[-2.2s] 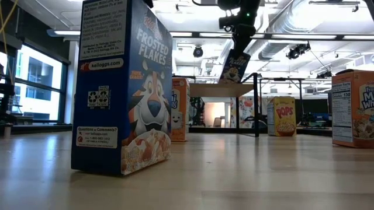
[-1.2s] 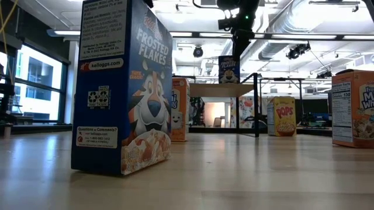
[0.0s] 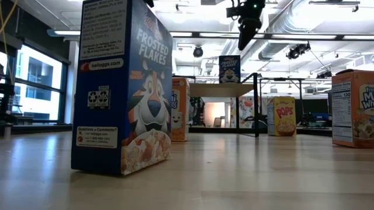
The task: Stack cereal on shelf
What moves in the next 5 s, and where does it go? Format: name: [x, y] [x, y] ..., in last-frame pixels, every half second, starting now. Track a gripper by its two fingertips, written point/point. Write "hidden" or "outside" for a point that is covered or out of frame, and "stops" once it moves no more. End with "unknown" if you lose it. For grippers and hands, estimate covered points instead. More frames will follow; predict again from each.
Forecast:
robot's left gripper: [148, 3]/outside outside outside [164, 16]/[163, 9] [168, 39]/[167, 34] [171, 52]/[170, 48] [174, 70]/[172, 67] [177, 68]/[175, 65] [174, 66]/[171, 61] [171, 73]/[168, 69] [170, 82]/[168, 79]
robot's right gripper: [240, 50]/[239, 49] [243, 29]/[242, 29] [253, 13]/[253, 17] [257, 5]/[255, 11] stops

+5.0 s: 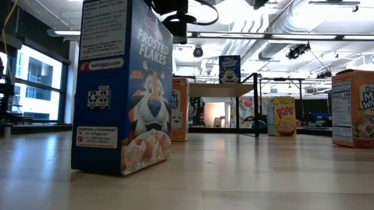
orange Mini-Wheats box: [171, 110] [171, 109] [180, 78] [189, 45] [185, 37] [184, 37] [185, 57] [187, 65] [185, 65] stops
robot's left gripper: [170, 82]/[168, 79] [171, 81]/[169, 78] [179, 53]/[177, 49] [185, 25]/[186, 23] [176, 22]/[177, 22] [176, 14]/[177, 14] [180, 40]/[181, 40] [183, 49]/[183, 48] [180, 50]/[181, 49] [180, 52]/[180, 52] [181, 54]/[182, 54]

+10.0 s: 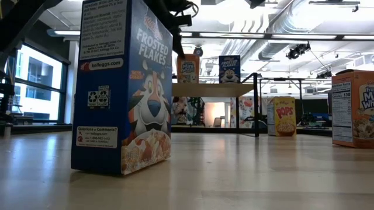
robot's left gripper: [184, 51]/[184, 52] [183, 48]/[184, 48] [175, 30]/[177, 29] [163, 14]/[167, 10] outside outside outside outside outside outside outside
robot's right gripper: [251, 2]/[251, 9] [251, 2]/[251, 9] [251, 2]/[251, 9] [251, 2]/[251, 9] [251, 2]/[251, 10] outside/[249, 6] outside outside outside outside outside

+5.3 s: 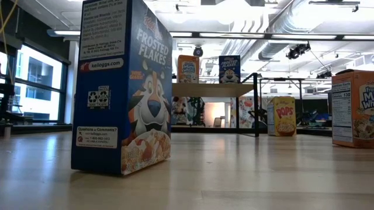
yellow Corn Pops box: hidden hidden hidden hidden [317, 58] [254, 28] [227, 13] [213, 4] [207, 0] stops
robot's right gripper: outside outside outside outside [352, 29]/[348, 41] [260, 5]/[260, 16] outside outside outside stops

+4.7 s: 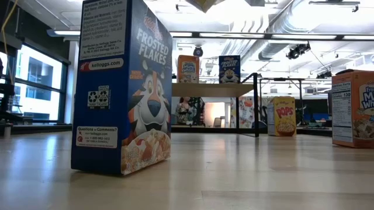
yellow Corn Pops box: [206, 0] [205, 0] [205, 0] [198, 0] [182, 1] [171, 13] [164, 38] hidden hidden hidden hidden
robot's left gripper: outside outside outside outside outside [167, 5]/outside [158, 35]/[160, 29] [152, 46]/[154, 41] [144, 52]/[146, 47] [139, 55]/[141, 51] [140, 55]/[141, 51]
robot's right gripper: outside outside outside outside outside outside outside outside outside [257, 11]/[254, 23] [277, 24]/[272, 36]

